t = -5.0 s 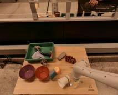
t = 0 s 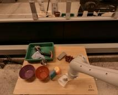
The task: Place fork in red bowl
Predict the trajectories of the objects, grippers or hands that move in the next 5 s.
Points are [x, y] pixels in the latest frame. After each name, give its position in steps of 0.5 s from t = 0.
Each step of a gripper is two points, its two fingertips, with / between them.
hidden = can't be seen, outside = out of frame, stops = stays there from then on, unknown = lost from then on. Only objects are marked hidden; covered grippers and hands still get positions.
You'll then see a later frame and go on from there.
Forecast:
metal fork: [70, 79] [68, 78] [65, 77] [62, 76] [59, 75] [56, 74] [53, 73] [50, 72] [48, 71] [46, 71] [46, 69]
red bowl: [42, 73] [42, 73] [42, 73] [41, 73] [41, 73] [41, 73] [41, 73] [41, 73] [40, 73] [39, 73] [39, 72]
white plastic bottle: [64, 80] [64, 81] [64, 81] [65, 81] [65, 82] [65, 82] [66, 82] stops
teal sponge: [53, 75] [53, 75] [52, 75] [52, 75] [52, 74] [51, 74] [51, 74] [51, 74] [50, 74] stops
robot's right gripper: [69, 78]/[68, 77] [65, 77]/[64, 76] [63, 75]/[63, 75] [61, 74]/[60, 73] [58, 73]/[57, 72] [53, 72]/[53, 71] [51, 71]/[50, 70] [48, 71]/[48, 70] [46, 70]/[46, 70] [44, 70]/[44, 70] [45, 69]/[45, 68]

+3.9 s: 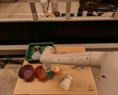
metal fork: [48, 71] [46, 71] [46, 70] [47, 69] [47, 68] [44, 68] [42, 69] [42, 69] [41, 69] [44, 70] [46, 72]
orange-yellow apple: [57, 70] [58, 70] [58, 70] [58, 70] [58, 70] [58, 70] [58, 70] [58, 70] [58, 70] [59, 70] [61, 71]
robot's right gripper: [47, 70]/[46, 69] [44, 71]/[44, 70] [44, 69]/[44, 69] [46, 68]/[46, 67] [45, 67]/[44, 66] [41, 68]/[41, 67] [39, 69]/[39, 68] [41, 71]/[38, 67] [42, 74]/[35, 65] [43, 74]/[36, 65] [43, 74]/[37, 64]

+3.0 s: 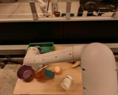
metal fork: [42, 69] [42, 69] [41, 69] [44, 70] [46, 72] [48, 72] stops
orange-yellow apple: [58, 70] [58, 70] [58, 70] [59, 70] [61, 71] [62, 71] stops
robot's right gripper: [39, 69]/[39, 68] [41, 71]/[38, 67] [42, 74]/[35, 65] [43, 74]/[36, 65] [43, 74]/[37, 64] stops

